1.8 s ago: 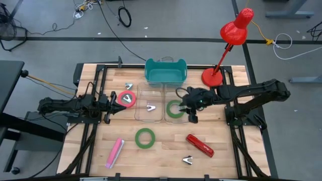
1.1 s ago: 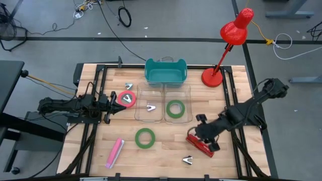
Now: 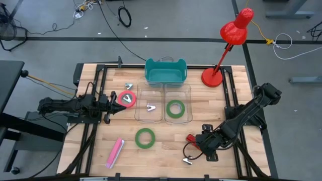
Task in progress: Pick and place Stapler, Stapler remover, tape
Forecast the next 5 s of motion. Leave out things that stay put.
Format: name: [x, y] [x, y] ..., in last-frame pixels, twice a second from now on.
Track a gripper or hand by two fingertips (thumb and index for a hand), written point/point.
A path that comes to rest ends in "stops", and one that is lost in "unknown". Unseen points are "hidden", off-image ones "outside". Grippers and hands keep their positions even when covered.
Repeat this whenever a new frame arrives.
robot's right gripper: [204, 152]/[202, 142] [200, 150]/[201, 140] [198, 148]/[200, 138] [197, 149]/[198, 139] [197, 147]/[198, 140] [197, 147]/[198, 141] [197, 147]/[197, 141] [189, 144]/[189, 141] [192, 144]/[192, 142] [203, 148]/[201, 141] [204, 151]/[202, 139]

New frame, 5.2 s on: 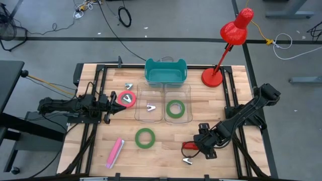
red stapler: [197, 146] [197, 146] [197, 146] [197, 146] [197, 145] [196, 144] [190, 142] [184, 136] [179, 122] [173, 100] [170, 87]
robot's right gripper: [202, 151]/[200, 139] [199, 152]/[197, 141] [201, 150]/[199, 140] [201, 147]/[200, 143] [201, 148]/[200, 143] [202, 147]/[201, 143] [194, 146]/[193, 141] [189, 141]/[188, 136] [185, 127]/[185, 123] [178, 102]/[179, 98] [178, 86]/[179, 82]

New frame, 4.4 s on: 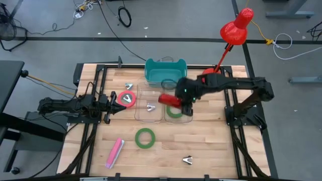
red stapler: [174, 102] [171, 90] [168, 78] [166, 67] [168, 64] [166, 65] [166, 67] [168, 72] stops
human hand: outside outside outside outside [187, 178]/[191, 170] [184, 173]/[186, 164] [182, 171]/[185, 162] [183, 170]/[186, 160] [184, 172]/[187, 162] outside outside
robot's right gripper: [179, 106]/[179, 102] [178, 89]/[178, 85] [176, 80]/[177, 75] [169, 71]/[170, 67] [172, 68]/[172, 64] [169, 69]/[169, 65] [168, 71]/[169, 68] [168, 71]/[170, 64] [168, 69]/[170, 61] [163, 74]/[164, 66] [160, 85]/[160, 76]

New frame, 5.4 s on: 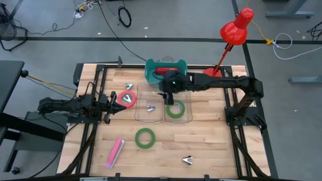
robot's right gripper: [158, 94]/[158, 85] [163, 105]/[163, 96] [172, 109]/[172, 100] [178, 124]/[176, 114] [185, 140]/[182, 130] [196, 155]/[191, 145] [195, 160]/[191, 150] [194, 161]/[190, 154] [192, 161]/[188, 154] [189, 159]/[186, 152] [189, 158]/[186, 151]

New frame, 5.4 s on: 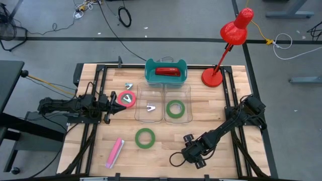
black and silver staple remover: hidden hidden hidden hidden hidden hidden hidden hidden hidden [150, 100] [150, 93]
robot's right gripper: [190, 159]/[187, 152] [192, 160]/[189, 153] [192, 161]/[189, 154] [192, 159]/[189, 152] [192, 158]/[190, 153] [191, 156]/[190, 154] [191, 156]/[191, 155] [187, 156]/[187, 156] [170, 143]/[170, 143] [153, 108]/[153, 108] [153, 91]/[153, 91]

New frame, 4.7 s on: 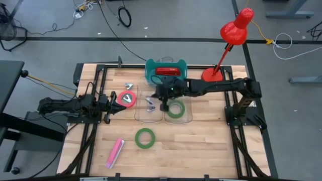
black and silver staple remover: [150, 100] [149, 90] [154, 93] [157, 97] stops
robot's right gripper: [152, 97]/[152, 97] [151, 89]/[151, 89] [153, 88]/[154, 85] [153, 91]/[154, 86] [156, 95]/[157, 90] [164, 96]/[165, 95] [178, 102]/[178, 102] [187, 108]/[187, 108] [193, 109]/[193, 109] [195, 110]/[195, 110] [196, 111]/[196, 111]

